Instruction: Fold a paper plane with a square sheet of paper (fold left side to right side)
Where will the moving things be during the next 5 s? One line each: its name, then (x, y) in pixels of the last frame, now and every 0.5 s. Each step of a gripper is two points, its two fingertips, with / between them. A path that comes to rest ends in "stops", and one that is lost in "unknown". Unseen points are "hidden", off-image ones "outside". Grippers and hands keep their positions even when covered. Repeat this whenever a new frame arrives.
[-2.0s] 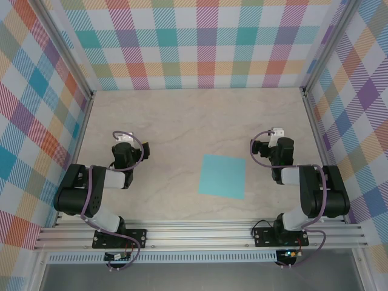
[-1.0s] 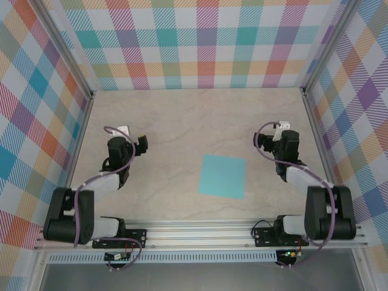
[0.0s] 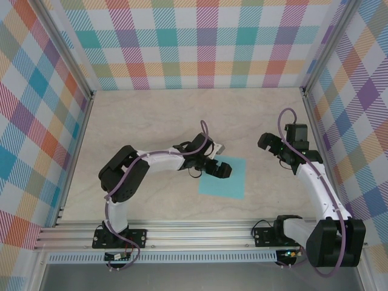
light blue square paper: (222, 176) (221, 175) (211, 167) (207, 164) (207, 164) (206, 164) (206, 160) (208, 149) (210, 139) (209, 135) (207, 136)
robot's left gripper: (215, 169)/(230, 174) (212, 165)/(228, 169) (201, 153)/(218, 154) (192, 151)/(210, 152) (188, 165)/(205, 165) (188, 166)/(205, 166) (188, 166)/(205, 166) (179, 154)/(196, 152) (172, 139)/(187, 137) (184, 128)/(192, 130) (192, 128)/(193, 129)
robot's right gripper: (263, 141)/(282, 151) (263, 142)/(282, 152) (260, 142)/(278, 152) (235, 142)/(254, 150) (218, 148)/(237, 153) (213, 153)/(232, 156) (207, 157)/(220, 159) (211, 151)/(214, 152) (213, 133)/(214, 133) (211, 128)/(211, 127) (212, 128)/(212, 128)

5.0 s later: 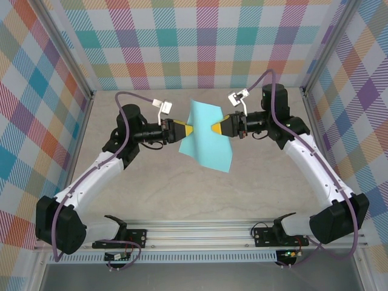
light blue square paper: (207, 136) (203, 145) (199, 154) (197, 161) (198, 161) (202, 161) (202, 161) (202, 161) (204, 161) stops
robot's left gripper: (192, 128)/(193, 129) (189, 135)/(189, 135) (183, 155)/(183, 155) (180, 158)/(180, 158) (185, 155)/(190, 153) (194, 157)/(199, 154) (197, 157)/(200, 156) (198, 157)/(199, 156) (193, 157)/(198, 155) (193, 159)/(200, 156) (195, 162)/(202, 160)
robot's right gripper: (212, 128)/(212, 128) (216, 125)/(224, 122) (217, 139)/(227, 141) (206, 152)/(212, 154) (207, 156)/(214, 158) (209, 148)/(217, 152) (199, 146)/(206, 151) (200, 152)/(203, 154) (205, 154)/(205, 154) (211, 156)/(211, 156) (212, 154)/(216, 155)

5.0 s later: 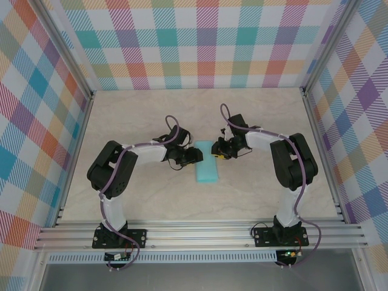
robot's right gripper: (212, 154)/(216, 155) (221, 149)/(227, 151) (222, 150)/(228, 153) (221, 150)/(227, 153) (220, 152)/(225, 155) (216, 158)/(218, 159) (216, 158)/(218, 159) (220, 153)/(223, 154) (219, 153)/(222, 154) (216, 158)/(218, 159) (212, 161)/(214, 161)

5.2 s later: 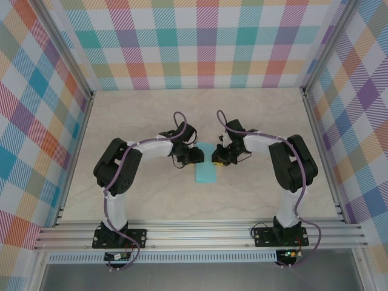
robot's left gripper: (195, 163)/(202, 162) (195, 163)/(202, 162) (193, 159)/(203, 158) (203, 160)/(208, 159) (200, 165)/(205, 164) (198, 166)/(203, 165) (194, 166)/(200, 164) (193, 163)/(199, 162) (198, 163)/(204, 162) (194, 162)/(200, 161) (192, 159)/(198, 158)

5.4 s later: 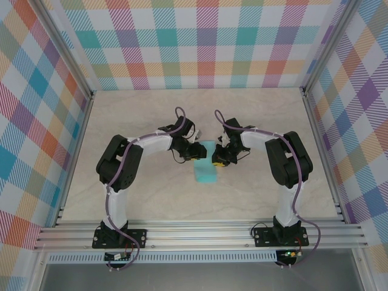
robot's left gripper: (200, 158)/(206, 157) (197, 159)/(203, 159) (188, 154)/(193, 154) (198, 156)/(203, 156) (197, 156)/(202, 155) (194, 150)/(199, 149) (197, 148)/(201, 147) (199, 148)/(203, 147) (195, 142)/(200, 140) (200, 143)/(203, 142) (200, 144)/(204, 143)

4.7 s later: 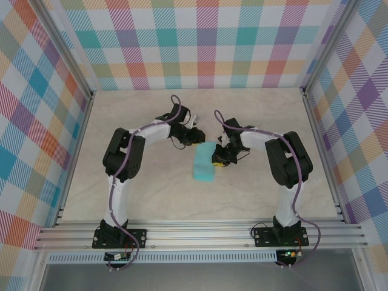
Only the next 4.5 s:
robot's left gripper: (201, 142)/(205, 141) (199, 143)/(203, 142) (193, 142)/(198, 141) (200, 161)/(205, 160) (201, 161)/(205, 160) (201, 161)/(205, 160) (200, 162)/(205, 161) (200, 167)/(205, 167) (202, 176)/(207, 176) (200, 186)/(205, 187)
robot's right gripper: (213, 165)/(215, 165) (213, 165)/(215, 165) (213, 165)/(215, 165) (213, 164)/(214, 165) (213, 149)/(213, 149) (205, 151)/(206, 151) stops

